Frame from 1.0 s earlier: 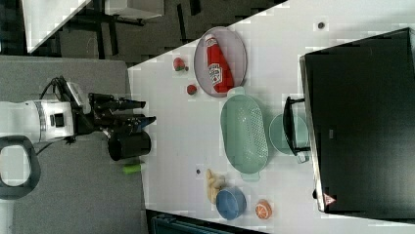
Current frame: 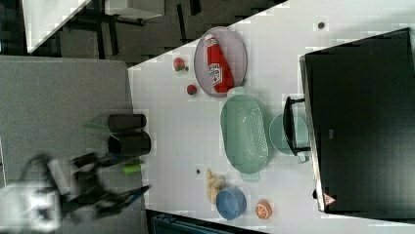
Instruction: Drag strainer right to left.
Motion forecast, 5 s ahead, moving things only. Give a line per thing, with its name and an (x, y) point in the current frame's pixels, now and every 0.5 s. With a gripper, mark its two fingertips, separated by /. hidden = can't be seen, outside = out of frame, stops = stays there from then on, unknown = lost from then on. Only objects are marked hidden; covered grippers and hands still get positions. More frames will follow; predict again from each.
green oval strainer: (244, 134) (244, 134) (244, 137) (243, 141) (240, 143) (231, 140) (223, 137) (209, 137) (196, 137) (184, 137) (178, 140)
black robot gripper: (135, 155)/(150, 186) (210, 146)/(217, 174) (233, 140)/(238, 167) (235, 135)/(241, 164) (235, 131)/(240, 160) (228, 130)/(232, 157) (221, 129)/(223, 154) (208, 128)/(209, 152) (194, 127)/(196, 150) (182, 127)/(184, 149) (177, 131)/(179, 152)

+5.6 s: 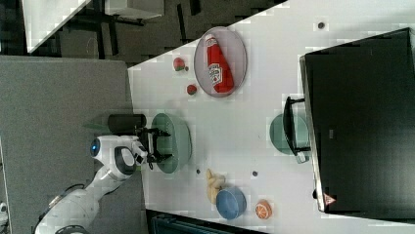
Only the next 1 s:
black robot gripper: (171, 135)/(173, 155) (146, 126)/(149, 146) (131, 121)/(134, 141)

